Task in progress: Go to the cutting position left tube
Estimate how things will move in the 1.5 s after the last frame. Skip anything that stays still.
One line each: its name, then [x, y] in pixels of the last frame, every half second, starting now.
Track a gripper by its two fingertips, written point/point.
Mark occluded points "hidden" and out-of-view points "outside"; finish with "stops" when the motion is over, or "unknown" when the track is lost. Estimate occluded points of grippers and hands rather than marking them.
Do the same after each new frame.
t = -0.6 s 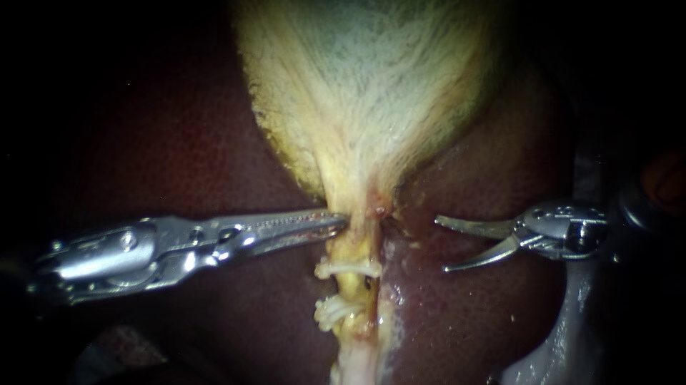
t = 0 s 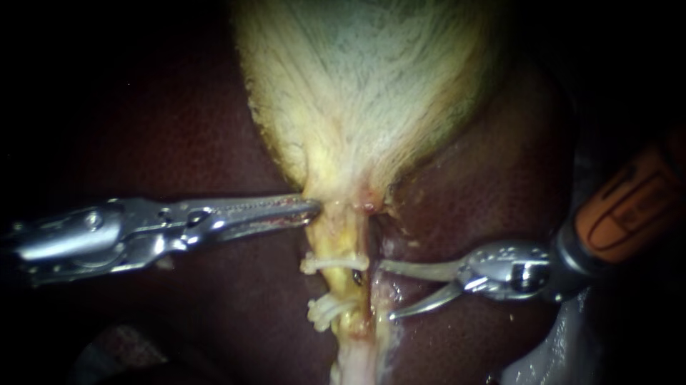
yellowish tube with white clips: [343, 274] [340, 274] [331, 283] [328, 285]
left gripper: [320, 203]/[319, 212] [313, 205]/[312, 214] [304, 222]/[302, 231] [315, 223]/[313, 232]
right gripper: [378, 264]/[389, 318] [336, 288]/[341, 336] [338, 280]/[341, 327] [324, 286]/[317, 328]

